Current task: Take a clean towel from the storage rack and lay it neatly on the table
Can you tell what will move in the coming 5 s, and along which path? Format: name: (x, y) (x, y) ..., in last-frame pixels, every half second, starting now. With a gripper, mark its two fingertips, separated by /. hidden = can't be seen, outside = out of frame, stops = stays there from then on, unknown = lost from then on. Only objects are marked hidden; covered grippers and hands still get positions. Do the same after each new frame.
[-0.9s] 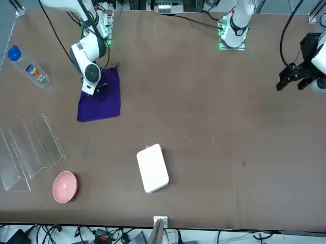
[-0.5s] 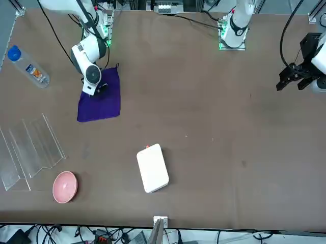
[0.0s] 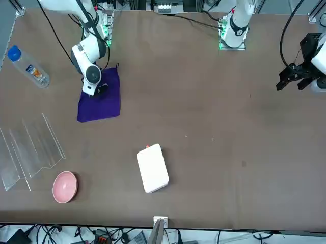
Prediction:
left gripper: (107, 86)/(98, 91) (107, 87)/(98, 93) (107, 87)/(98, 93) (107, 88)/(98, 93) (107, 88)/(97, 93) (105, 88)/(96, 93) (98, 90)/(88, 94) (89, 92)/(80, 95) (79, 93)/(72, 95) (72, 94)/(67, 94) (65, 95)/(62, 93)

